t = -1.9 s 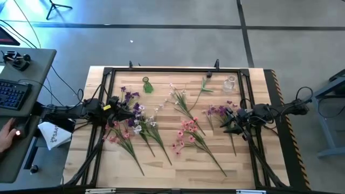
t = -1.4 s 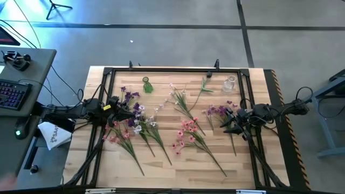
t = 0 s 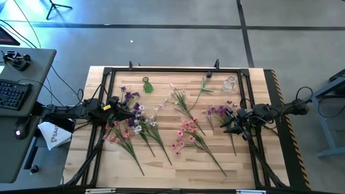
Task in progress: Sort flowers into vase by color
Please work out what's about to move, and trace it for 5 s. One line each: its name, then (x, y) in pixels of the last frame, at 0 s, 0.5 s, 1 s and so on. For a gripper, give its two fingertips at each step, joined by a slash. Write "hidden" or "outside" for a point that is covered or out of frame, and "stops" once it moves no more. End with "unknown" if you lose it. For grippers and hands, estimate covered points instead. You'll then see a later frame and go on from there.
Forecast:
magenta flower bunch: (225, 121) (225, 121) (225, 121) (225, 121) (225, 121) (224, 121) (223, 103) (233, 81) (242, 62) (233, 57) (234, 58)
single white flower sprig: (210, 117) (210, 117) (210, 117) (210, 117) (210, 117) (210, 117) (203, 115) (199, 114) stops
robot's left gripper: (135, 116)/(135, 116) (136, 110)/(136, 110) (136, 105)/(136, 105) (136, 105)/(136, 105) (136, 105)/(136, 105) (136, 105)/(136, 105) (136, 105)/(136, 105) (135, 102)/(135, 102) (134, 98)/(134, 98) stops
robot's right gripper: (223, 132)/(220, 127) (220, 116)/(219, 111) (225, 95)/(225, 92) (216, 112)/(218, 110) (227, 131)/(234, 125) (226, 132)/(230, 130) (217, 117)/(217, 117) (236, 78)/(236, 78) (238, 70)/(238, 70) (233, 62)/(233, 62) (232, 66)/(234, 66)

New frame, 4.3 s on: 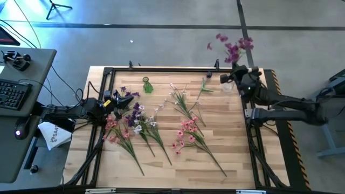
magenta flower bunch: (233, 56) (234, 57) (234, 62) (233, 67) stops
single white flower sprig: (199, 114) (199, 114) (199, 114) (199, 114) (199, 114) (199, 114) (200, 114) (202, 115) (199, 117) (189, 122) (182, 124)
robot's left gripper: (133, 98)/(133, 98) (134, 99)/(134, 99) (134, 99)/(134, 99) (134, 99)/(134, 99) (134, 99)/(134, 99) (136, 103)/(136, 103) (135, 103)/(135, 103) (134, 107)/(134, 107) (140, 113)/(140, 113) (148, 120)/(148, 120) (168, 124)/(167, 129)
robot's right gripper: (234, 62)/(234, 62) (233, 65)/(233, 64) (232, 69)/(238, 67) (239, 77)/(245, 76) (221, 101)/(224, 98) (200, 125)/(203, 122) (201, 121)/(204, 118) (203, 119)/(203, 119) (202, 119)/(202, 119) (188, 121)/(188, 121) (179, 127)/(179, 127)

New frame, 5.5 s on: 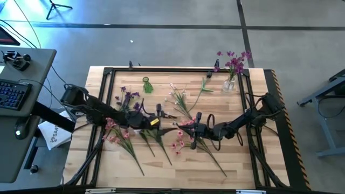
single white flower sprig: (178, 125) (176, 125) (162, 110) (140, 84) (142, 77) (143, 77) stops
robot's left gripper: (178, 119)/(178, 128) (179, 122)/(179, 126) (166, 113)/(166, 114) (144, 78)/(144, 78) (146, 75)/(146, 75) (143, 75)/(144, 76) (139, 75)/(142, 79) (138, 68)/(144, 74) (150, 101)/(153, 110) (148, 109)/(152, 116) (149, 108)/(153, 116)
robot's right gripper: (179, 127)/(179, 127) (179, 127)/(179, 127) (181, 123)/(182, 119) (181, 123)/(183, 117) (181, 123)/(183, 117) (181, 123)/(183, 117) (181, 123)/(183, 117) (181, 123)/(184, 117) (184, 122)/(187, 117) (183, 116)/(187, 111) (185, 111)/(185, 111)

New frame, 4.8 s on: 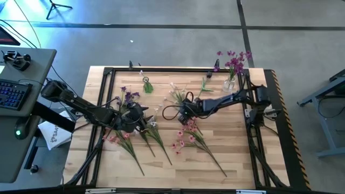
white flower bunch: (182, 106) (180, 105) (177, 103) (171, 110) (164, 116) (151, 108) (136, 86) (134, 74) (132, 61) (133, 62) (135, 63)
robot's left gripper: (149, 108)/(153, 116) (149, 109)/(153, 116) (167, 119)/(169, 128) (179, 122)/(178, 131) (179, 127)/(179, 128) (162, 110)/(162, 110) (139, 78)/(139, 78) (138, 70)/(138, 70) (143, 70)/(143, 70) (142, 73)/(144, 75) (136, 78)/(139, 82)
robot's right gripper: (184, 112)/(186, 110) (182, 108)/(183, 108) (181, 111)/(181, 111) (174, 120)/(174, 120) (173, 122)/(173, 121) (177, 126)/(177, 120) (176, 132)/(176, 126) stops

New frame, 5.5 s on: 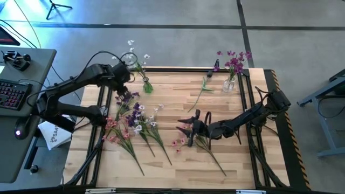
pink flower bunch: (198, 141) (198, 141) (198, 141) (198, 141) (198, 141) (197, 142) (197, 142) (197, 142) (200, 148) (203, 155) (200, 156)
robot's left gripper: (122, 87)/(125, 91) (131, 106)/(133, 111) (153, 129)/(153, 134) (162, 127)/(162, 132) (163, 127)/(163, 132) (163, 126)/(163, 131) (162, 126)/(162, 131) (162, 126)/(162, 131) (162, 126)/(162, 131) (169, 128)/(169, 134) (186, 134)/(185, 140)
robot's right gripper: (176, 127)/(178, 121) (191, 131)/(193, 125) (204, 141)/(206, 136) (202, 145)/(204, 140) (201, 148)/(203, 141) (202, 151)/(204, 144) (206, 151)/(208, 145) (205, 148)/(206, 146) (202, 141)/(202, 141) (204, 148)/(204, 148) (196, 142)/(196, 142)

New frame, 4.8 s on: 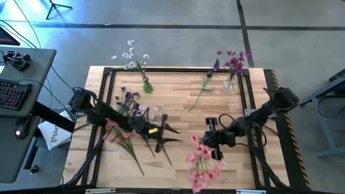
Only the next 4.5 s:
pink flower bunch: (204, 159) (193, 152) (187, 150) (186, 150) (183, 151) (179, 151) (173, 147) (174, 147) (175, 152) (176, 154)
robot's left gripper: (180, 134)/(179, 140) (191, 137)/(188, 143) (196, 139)/(194, 145) (194, 147)/(194, 148) (194, 149)/(194, 149) (192, 141)/(192, 141) (186, 132)/(186, 132) (186, 130)/(185, 132) (194, 124)/(192, 132) (196, 128)/(192, 136)
robot's right gripper: (200, 144)/(200, 144) (192, 139)/(192, 139) (191, 138)/(191, 138) (190, 138)/(190, 138) (190, 141)/(189, 140) (190, 142)/(189, 140) (187, 133)/(187, 133) (193, 140)/(193, 140) (193, 140)/(193, 140) (189, 139)/(189, 139)

